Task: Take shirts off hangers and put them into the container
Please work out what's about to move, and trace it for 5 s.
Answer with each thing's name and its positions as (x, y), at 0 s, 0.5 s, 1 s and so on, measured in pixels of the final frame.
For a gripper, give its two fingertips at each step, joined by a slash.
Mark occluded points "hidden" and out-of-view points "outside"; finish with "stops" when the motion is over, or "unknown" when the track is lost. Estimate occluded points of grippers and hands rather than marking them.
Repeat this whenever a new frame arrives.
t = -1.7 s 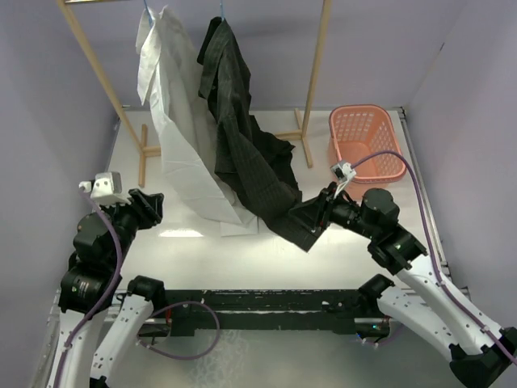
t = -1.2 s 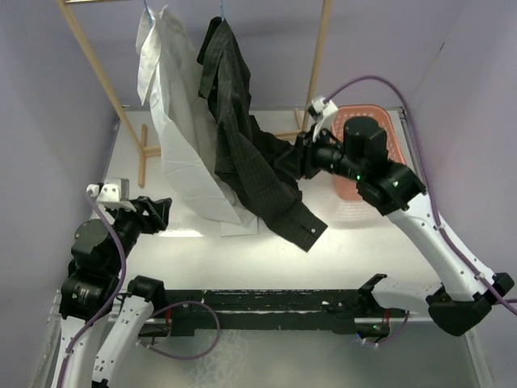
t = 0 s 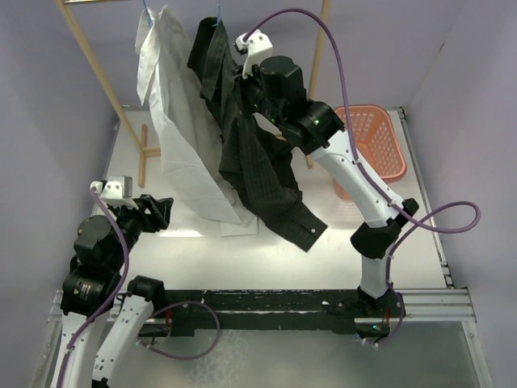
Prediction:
black pinstriped shirt: (251, 145) (253, 138) (256, 127) (281, 143) (304, 169) (299, 189) (299, 199) (303, 202) (298, 200) (295, 197) (299, 196)
blue wire hanger: (221, 42) (225, 37) (229, 32) hidden (296, 92) (277, 126) (271, 142) (280, 151) (269, 148) (261, 141) (273, 138)
robot's left gripper: (151, 196)/(171, 197) (150, 196)/(170, 197) (148, 197)/(168, 197) (147, 196)/(169, 197) (165, 151)/(190, 156) (227, 114)/(250, 133) (233, 120)/(256, 140) (242, 126)/(251, 134) (236, 133)/(237, 134) (214, 126)/(215, 126) (225, 122)/(225, 122)
robot's right gripper: (233, 90)/(237, 88) (245, 72)/(245, 72) (255, 58)/(255, 58) (303, 55)/(303, 55) (339, 140)/(339, 140) (319, 158)/(319, 158) (313, 167)/(313, 167) (327, 180)/(327, 180) (315, 176)/(318, 174) (317, 174)/(336, 166) (342, 159)/(363, 153)

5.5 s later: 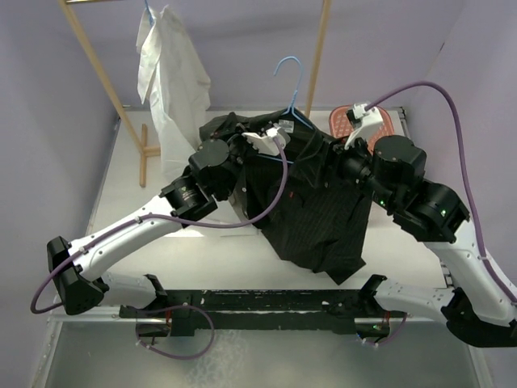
black pinstriped shirt: (302, 194) (304, 190) (305, 188) (307, 187) (308, 180) (308, 175) (307, 175) (309, 179) (298, 195) (284, 204) (279, 210)
blue wire hanger: (288, 135) (294, 131) (295, 129) (296, 130) (298, 121) (301, 115) (299, 121) (287, 142) (268, 161) (256, 184) (265, 180)
robot's left gripper: (235, 114)/(236, 115) (239, 111)/(239, 112) (236, 106)/(237, 107) (237, 109)/(238, 110) (235, 105)/(236, 105) (243, 101)/(243, 102) (243, 103)/(244, 104) (236, 124)/(237, 125) (202, 136)/(202, 137) (197, 144)/(198, 144) (201, 142)/(203, 142)
robot's right gripper: (299, 160)/(317, 154) (295, 154)/(308, 152) (325, 153)/(325, 153) (408, 147)/(408, 147) (315, 177)/(332, 171) (304, 180)/(320, 173) (308, 166)/(308, 166) (399, 143)/(399, 143) (386, 148)/(386, 148) (370, 170)/(370, 170) (355, 179)/(373, 173)

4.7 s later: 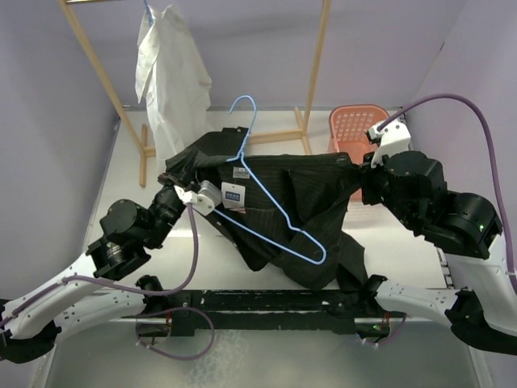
black pinstriped shirt: (279, 207) (279, 212) (276, 219) stops
blue wire hanger: (254, 192) (269, 176) (274, 188) (276, 192) (278, 192) (279, 191) (284, 188) (325, 192) (360, 195) (345, 138) (329, 82)
robot's left gripper: (196, 148)/(197, 149) (219, 144)/(220, 145) (230, 150)/(231, 151) (231, 150)/(232, 151) (233, 151)/(234, 152) (232, 151)/(233, 152) (222, 136)/(251, 158) (230, 141)/(255, 170) (219, 163)/(239, 188) (221, 191)/(228, 200) (216, 192)/(226, 204)
robot's right gripper: (361, 172)/(361, 172) (364, 181)/(381, 175) (333, 189)/(345, 181) (309, 186)/(318, 178) (300, 187)/(308, 180) (295, 189)/(296, 188) (301, 187)/(301, 187) (340, 198)/(340, 198) (383, 205)/(383, 205) (336, 127)/(336, 127) (300, 61)/(300, 61)

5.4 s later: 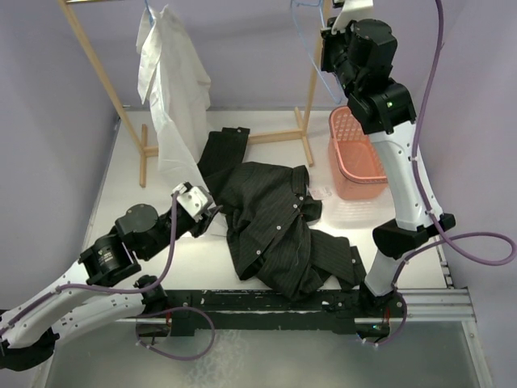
black pinstriped shirt: (273, 221) (273, 221) (273, 221) (273, 221) (273, 221) (273, 221) (274, 223) (280, 227) (288, 233) (291, 234) (299, 219)
blue wire hanger: (317, 37) (309, 36) (301, 35) (293, 36) stops
robot's left gripper: (213, 193)/(223, 204) (212, 193)/(222, 203) (211, 192)/(221, 202) (214, 192)/(224, 202) (241, 163)/(251, 167) (234, 169)/(240, 170) (235, 189)/(240, 189) (248, 208)/(251, 208) (275, 221)/(278, 222) (281, 231)/(284, 233) (278, 210)/(282, 213)
robot's right gripper: (326, 39)/(326, 39) (306, 37)/(306, 37) (295, 42)/(305, 39) (318, 118)/(337, 111) (309, 213)/(326, 212) (310, 239)/(329, 243) (301, 244)/(319, 251) (291, 231)/(306, 240) (287, 217)/(302, 226) (284, 225)/(292, 230) (294, 203)/(294, 203)

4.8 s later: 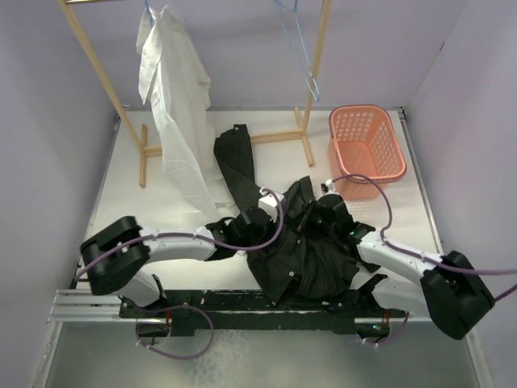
black pinstriped shirt: (292, 234) (315, 189) (342, 140) (375, 104) (394, 84) (404, 72) (414, 77) (400, 83) (383, 119) (372, 140) (370, 137)
robot's left gripper: (280, 232)/(283, 234) (229, 171)/(234, 174) (199, 177)/(206, 181) (182, 176)/(190, 180) (179, 177)/(188, 182) (189, 178)/(197, 182) (192, 181)/(200, 186) (192, 182)/(200, 187) (193, 182)/(201, 187) stops
robot's right gripper: (289, 223)/(289, 223) (321, 145)/(321, 145) (360, 78)/(360, 78) (422, 5)/(422, 5) outside outside outside outside (401, 62)/(401, 62) (368, 132)/(368, 132) (350, 149)/(354, 150)

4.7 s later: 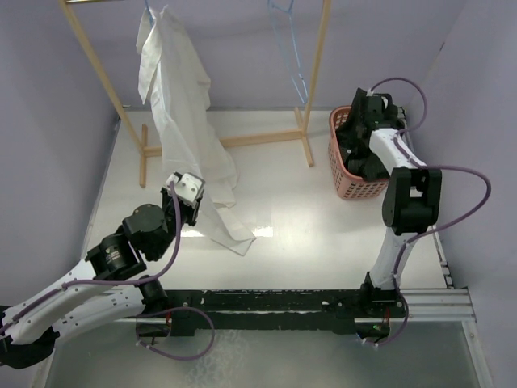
white shirt: (187, 129) (187, 129) (187, 129) (187, 129) (187, 129) (187, 129) (187, 129) (189, 128) (194, 126) (200, 123) (206, 120)
blue wire hanger: (162, 42) (162, 42) (162, 42) (162, 42) (162, 42) (162, 42) (162, 42) (160, 42) (167, 37) (179, 30) (191, 23)
robot's left gripper: (196, 184)/(204, 188) (196, 184)/(206, 189) (191, 181)/(208, 190) (178, 179)/(195, 186) (130, 157)/(146, 162) (95, 168)/(113, 170) (87, 184)/(103, 184) (95, 187)/(111, 187) (99, 192)/(114, 193) (109, 196)/(125, 196) (114, 197)/(130, 198)
robot's right gripper: (358, 142)/(359, 142) (348, 144)/(357, 147) (367, 98)/(385, 103) (346, 86)/(366, 83) (237, 66)/(253, 56) (175, 104)/(191, 90) (160, 114)/(177, 102) (162, 104)/(179, 93) (180, 97)/(187, 93) (190, 88)/(190, 88) (206, 68)/(206, 68)

